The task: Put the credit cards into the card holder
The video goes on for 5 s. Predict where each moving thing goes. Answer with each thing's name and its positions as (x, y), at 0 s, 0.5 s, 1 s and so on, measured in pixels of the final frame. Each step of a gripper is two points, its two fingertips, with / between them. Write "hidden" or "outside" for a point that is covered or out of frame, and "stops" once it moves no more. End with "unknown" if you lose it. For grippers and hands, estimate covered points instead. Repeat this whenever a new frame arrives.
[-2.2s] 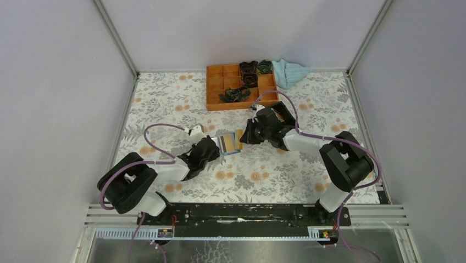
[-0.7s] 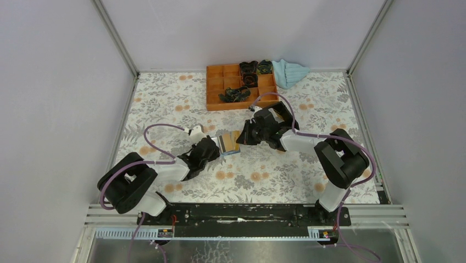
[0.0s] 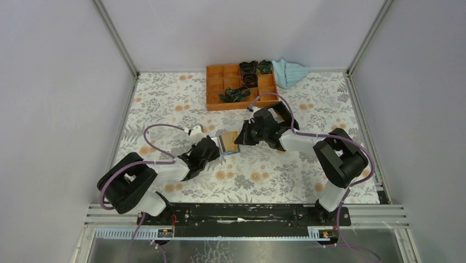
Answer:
gold credit card: (232, 140) (226, 137) (222, 141) (219, 143) (216, 144) (213, 146) (214, 147) stops
robot's left gripper: (215, 149)/(218, 148) (215, 150)/(218, 149) (211, 155)/(215, 153) (208, 157)/(213, 155) (206, 159)/(211, 157) (203, 161)/(208, 159) (206, 159)/(211, 157) (203, 161)/(208, 160) (200, 160)/(205, 158) stops
robot's right gripper: (235, 142)/(235, 142) (228, 138)/(228, 138) (224, 143)/(224, 143) (222, 144)/(222, 144) (221, 145)/(221, 145) (215, 147)/(215, 147) (216, 148)/(216, 148) stops

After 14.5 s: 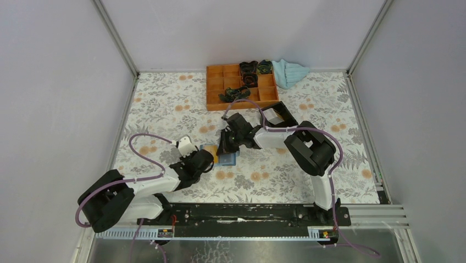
robot's left gripper: (200, 159)/(203, 157) (199, 160)/(202, 159) (200, 161)/(203, 159) (200, 161)/(203, 159) (200, 159)/(204, 157) (197, 156)/(204, 152) (201, 151)/(214, 147) (203, 151)/(216, 147) stops
robot's right gripper: (217, 154)/(217, 154) (214, 155)/(214, 155) (213, 156)/(213, 156) (213, 157)/(213, 157) (214, 155)/(216, 155) (224, 126)/(229, 125) (259, 107)/(272, 105) (271, 112)/(283, 111) (270, 112)/(276, 112) stops

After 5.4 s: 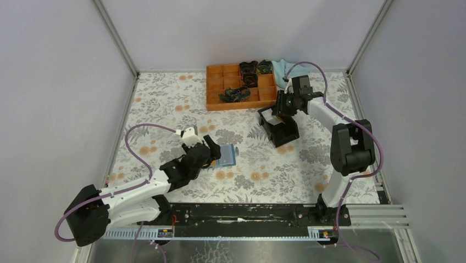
robot's right gripper: (272, 114)/(278, 114) (271, 117)/(278, 117) (273, 116)/(275, 116) (273, 115)/(275, 115) (272, 115)/(275, 115) (272, 118)/(277, 118) (271, 119)/(277, 119) (273, 121)/(277, 121) (274, 120)/(276, 120) (280, 118)/(281, 118) (285, 117)/(285, 117)

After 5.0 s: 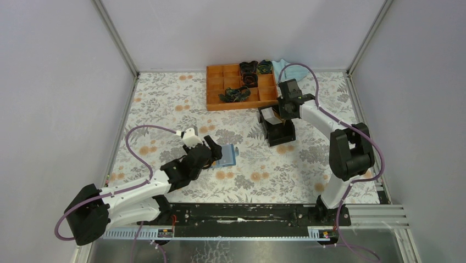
gold credit card: (278, 116) (274, 113) (267, 115) (248, 141) (240, 150) (237, 155) (237, 158) (235, 156) (229, 152) (215, 150) (208, 157)
robot's left gripper: (207, 151)/(220, 146) (207, 147)/(220, 143) (217, 134)/(230, 134) (227, 133)/(239, 139) (230, 138)/(238, 145) (233, 146)/(237, 150) (235, 151)/(237, 152) (236, 152)/(236, 152) (230, 145)/(230, 145) (211, 146)/(211, 146) (206, 156)/(206, 156)
robot's right gripper: (285, 117)/(285, 117) (286, 107)/(286, 107) (272, 118)/(272, 118) (255, 142)/(255, 142) (248, 150)/(248, 150) (246, 152)/(246, 152) (246, 154)/(246, 154) (246, 155)/(246, 155) (244, 151)/(245, 150) (240, 143)/(242, 142) (232, 149)/(232, 149)

